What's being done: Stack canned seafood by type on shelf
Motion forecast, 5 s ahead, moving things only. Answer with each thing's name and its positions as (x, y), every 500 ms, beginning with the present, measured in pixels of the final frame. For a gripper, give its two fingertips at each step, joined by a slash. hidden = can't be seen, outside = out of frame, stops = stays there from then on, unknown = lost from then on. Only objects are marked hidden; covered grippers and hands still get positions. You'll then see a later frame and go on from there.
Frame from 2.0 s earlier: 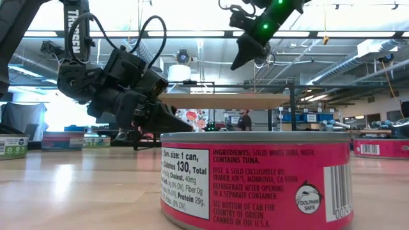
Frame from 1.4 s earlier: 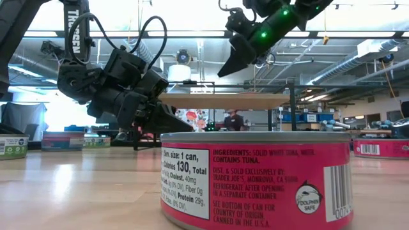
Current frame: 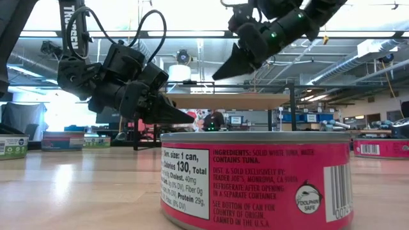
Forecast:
robot's left gripper: (193, 120)/(193, 120) (192, 115)/(192, 115) (179, 93)/(179, 93) (138, 97)/(137, 97) (113, 103)/(113, 103) (94, 107)/(93, 107) (83, 111)/(82, 111) (79, 122)/(75, 125) (78, 122)/(77, 126) (72, 129)/(72, 133) (67, 136)/(67, 139)
robot's right gripper: (213, 79)/(213, 79) (219, 86)/(219, 86) (217, 76)/(217, 76) stops

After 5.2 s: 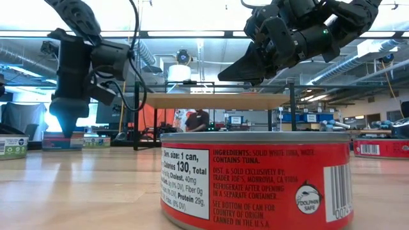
blue and pink seafood can: (63, 141) (70, 139) (78, 134) (82, 129) (109, 110) (144, 95) (150, 105) (147, 122) (156, 133) (166, 145) (166, 145)
robot's left gripper: (67, 136)/(66, 138) (69, 132)/(69, 132) (69, 116)/(69, 116) (65, 109)/(64, 108) (91, 86)/(91, 86) (132, 54)/(132, 54) (144, 78)/(144, 78) (155, 93)/(155, 93) (168, 97)/(168, 97) (176, 104)/(176, 104) (161, 120)/(159, 119)
robot's right gripper: (218, 77)/(218, 77) (218, 77)/(218, 78) (219, 80)/(219, 80) (219, 80)/(219, 80) (219, 80)/(219, 80) (220, 78)/(220, 78) (220, 78)/(220, 78) (218, 70)/(218, 70) (213, 56)/(212, 57) (216, 66)/(216, 66) (219, 71)/(218, 72)

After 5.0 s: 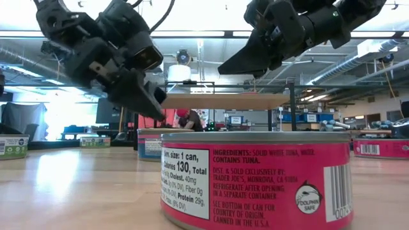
blue and pink seafood can: (166, 145) (160, 145) (156, 145) (153, 146) (154, 146) (150, 142) (166, 125) (181, 116) (192, 112) stops
robot's left gripper: (161, 120)/(159, 119) (150, 126)/(139, 128) (144, 114)/(131, 114) (136, 127)/(124, 129) (135, 134)/(127, 136) (134, 115)/(134, 115) (165, 90)/(165, 90) (186, 83)/(186, 83) (196, 79)/(196, 79) stops
robot's right gripper: (219, 71)/(218, 72) (220, 75)/(220, 76) (221, 78)/(221, 78) (221, 78)/(221, 79) (222, 79)/(221, 79) (222, 79)/(221, 79) (224, 76)/(224, 77) (227, 52)/(227, 59) (223, 69)/(224, 74) (198, 101)/(202, 93) (196, 106)/(198, 99)

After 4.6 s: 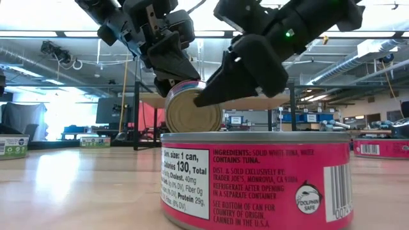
blue and pink seafood can: (194, 111) (191, 111) (197, 106) (197, 64) (204, 57) (202, 76) (203, 87) (206, 90) (206, 91) (207, 94) (207, 94)
robot's left gripper: (197, 78)/(197, 78) (199, 76)/(199, 76) (195, 39)/(194, 33) (172, 22)/(170, 15) (169, 25)/(167, 19) (170, 29)/(168, 24) (170, 29)/(168, 24) (170, 29)/(168, 24) (169, 28)/(166, 22) stops
robot's right gripper: (196, 104)/(200, 95) (196, 106)/(198, 99) (202, 99)/(204, 91) (206, 59)/(209, 51) (204, 57)/(207, 48) (202, 77)/(203, 69) (201, 90)/(203, 82) (203, 91)/(206, 79) (199, 85)/(204, 77) (201, 89)/(206, 83) (208, 78)/(211, 75)

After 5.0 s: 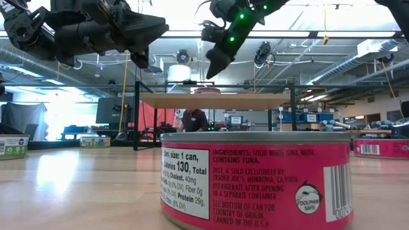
blue and pink seafood can: (207, 94) (207, 94) (207, 94) (207, 94) (207, 94) (206, 94) (198, 94) (188, 94) (182, 94) stops
robot's left gripper: (168, 26)/(166, 21) (168, 27)/(166, 21) (169, 29)/(166, 23) (192, 38)/(192, 38) (201, 69)/(201, 69) (206, 91)/(206, 91) (190, 89)/(190, 89) (176, 90)/(176, 90) (175, 86)/(175, 86) (215, 76)/(215, 76) (233, 78)/(233, 78)
robot's right gripper: (208, 78)/(211, 75) (221, 80)/(222, 79) (231, 89)/(231, 89) (248, 71)/(248, 71) (248, 72)/(248, 72) (248, 67)/(248, 67) (247, 66)/(247, 66) (248, 67)/(248, 67) (248, 68)/(249, 68) (255, 53)/(255, 53) (256, 52)/(256, 52)

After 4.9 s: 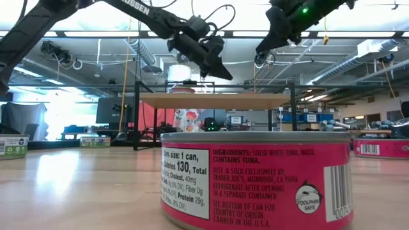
red seafood can: (249, 96) (249, 96) (249, 96) (248, 96) (243, 96) (234, 96) (228, 96) (227, 96) (227, 96) (226, 96) (222, 96)
robot's left gripper: (232, 78)/(232, 78) (240, 79)/(240, 79) (242, 87)/(242, 87) (240, 93)/(240, 93) (234, 94)/(234, 94) (223, 96)/(223, 96) (219, 91)/(219, 91) (223, 89)/(223, 89) (226, 92)/(226, 92) (230, 96)/(230, 96) (221, 96)/(221, 96)

